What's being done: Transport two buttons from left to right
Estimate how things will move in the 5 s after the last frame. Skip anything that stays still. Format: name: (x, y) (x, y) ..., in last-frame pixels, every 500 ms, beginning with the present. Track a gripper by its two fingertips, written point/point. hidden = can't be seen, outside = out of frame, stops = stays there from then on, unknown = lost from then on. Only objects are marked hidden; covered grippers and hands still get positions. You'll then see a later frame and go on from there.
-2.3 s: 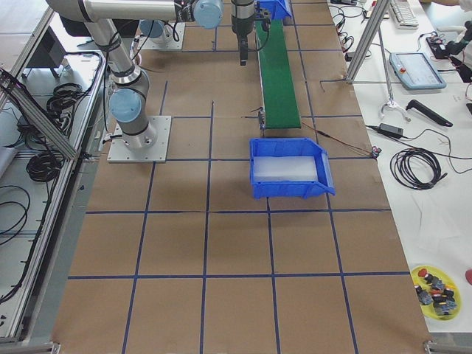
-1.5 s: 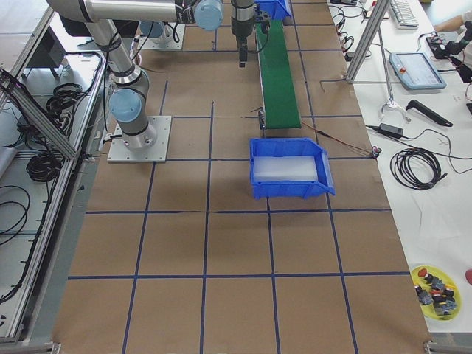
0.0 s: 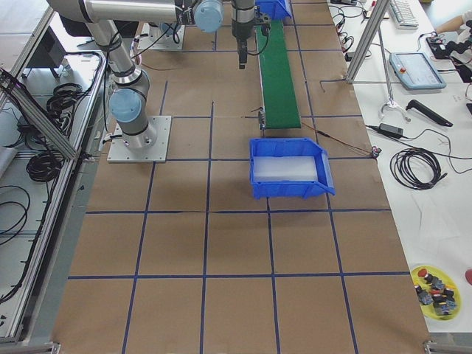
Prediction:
robot's left gripper: outside outside outside outside/(252, 5) (251, 2)/(252, 9) (251, 5)/(252, 12) (253, 7)/(254, 10) outside outside outside (268, 16)/(269, 18)

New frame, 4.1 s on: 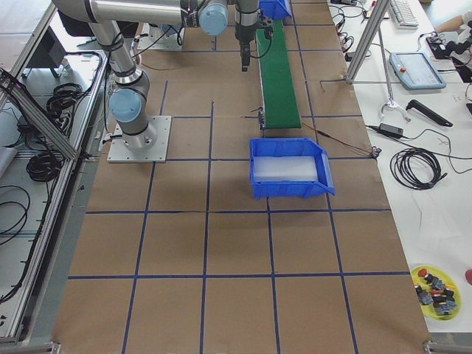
yellow-capped push button: hidden hidden hidden hidden (270, 30) (270, 32) (271, 34) (271, 36) (271, 38) (272, 41) (272, 44)
robot's left gripper: outside outside (268, 19)/(269, 21) (269, 26)/(270, 29) (271, 27)/(272, 30) (273, 20)/(276, 27) (273, 4)/(277, 13) outside/(278, 1) outside outside outside

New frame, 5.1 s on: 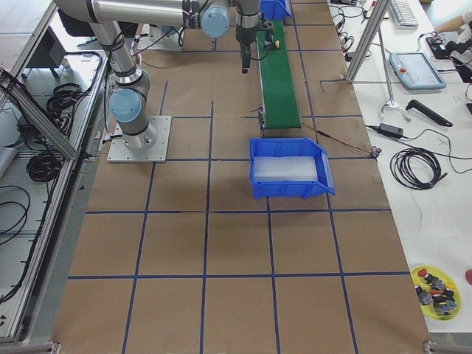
yellow-capped push button: (272, 45) (272, 47) (273, 50) (273, 52) (273, 56) (274, 59) (274, 63) (274, 67) (275, 70) (276, 73) (276, 76)
robot's left gripper: outside outside/(265, 5) (264, 3)/(265, 10) (265, 4)/(266, 10) (268, 3)/(268, 6) outside outside outside (269, 7)/(269, 10) (268, 18)/(268, 22) (269, 21)/(269, 26)
robot's right gripper: (244, 58)/(245, 73) (244, 58)/(245, 73) (244, 58)/(245, 73) (243, 59)/(245, 73) (243, 58)/(245, 73) (244, 58)/(245, 73) (244, 58)/(245, 73) (244, 59)/(245, 74) (247, 62)/(248, 77) (256, 67)/(257, 82) (259, 72)/(260, 87)

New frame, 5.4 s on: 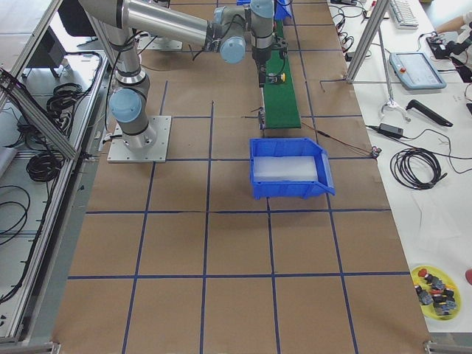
yellow-capped push button: (277, 78) (277, 82) (278, 86) (279, 89) (279, 92) (279, 95) (282, 97) (283, 109) (279, 137) (277, 149) (275, 157)
robot's left gripper: (273, 8)/(273, 17) outside outside stops
robot's right gripper: (262, 73)/(263, 88) (270, 76)/(270, 91) (281, 78)/(281, 93) (281, 84)/(282, 99) (280, 84)/(280, 99) (278, 89)/(278, 102) (278, 98)/(279, 104) (285, 99)/(286, 105) (278, 131)/(280, 139) (272, 151)/(273, 159) (272, 159)/(273, 167)

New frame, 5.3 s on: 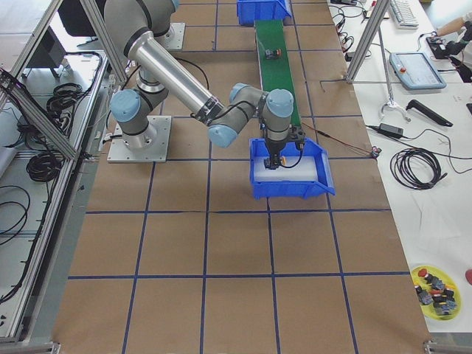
yellow-capped push button: (274, 162) (274, 167) (275, 168) (275, 169) stops
red-capped push button: (273, 54) (274, 57) (274, 59) (274, 61) hidden hidden hidden hidden (277, 76) (277, 78) (277, 81)
robot's right gripper: (272, 162)/(273, 170) (271, 166)/(272, 174) (271, 167)/(272, 175) (273, 167)/(274, 176) (276, 158)/(278, 176) (283, 144)/(285, 163) (288, 110)/(290, 128) (285, 75)/(289, 91) (280, 63)/(285, 78) stops

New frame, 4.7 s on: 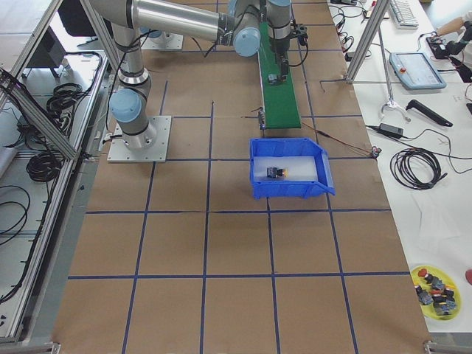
red-capped push button: (277, 79) (277, 82) (277, 85) (277, 88) (278, 91) (279, 95) (279, 99) (280, 102) (284, 110) (293, 126) (302, 142)
robot's right gripper: (279, 65)/(283, 80) (277, 67)/(282, 82) (274, 71)/(278, 86) (275, 79)/(278, 94) (282, 84)/(284, 99) (281, 86)/(283, 101) (280, 89)/(282, 104) (278, 95)/(279, 110) (278, 102)/(279, 109) (288, 100)/(289, 108) (301, 123)/(303, 132)

